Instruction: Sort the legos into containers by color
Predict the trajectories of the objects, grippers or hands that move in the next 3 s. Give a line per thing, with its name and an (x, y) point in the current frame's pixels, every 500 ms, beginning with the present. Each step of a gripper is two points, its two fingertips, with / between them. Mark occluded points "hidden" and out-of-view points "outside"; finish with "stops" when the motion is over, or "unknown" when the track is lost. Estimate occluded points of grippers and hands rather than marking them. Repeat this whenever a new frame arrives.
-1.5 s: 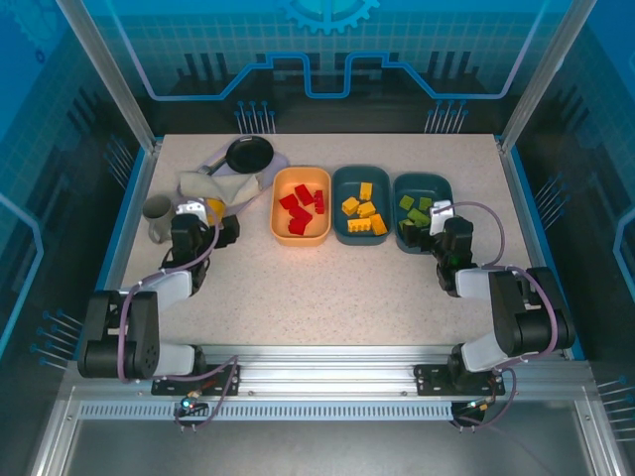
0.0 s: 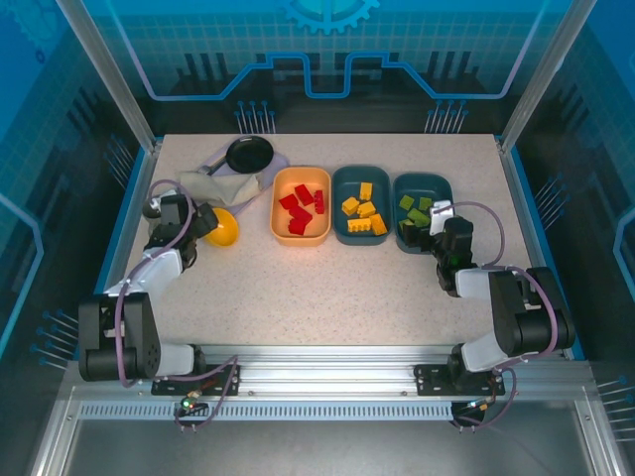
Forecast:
yellow bowl: (220, 227) (216, 227) (204, 229) (197, 228) (200, 226) stops
robot's left gripper: (172, 230)/(203, 213) (171, 246)/(201, 228) (162, 254)/(191, 232) (182, 237)/(212, 221) (191, 228)/(222, 219) (201, 228)/(233, 224) (201, 225)/(232, 221)

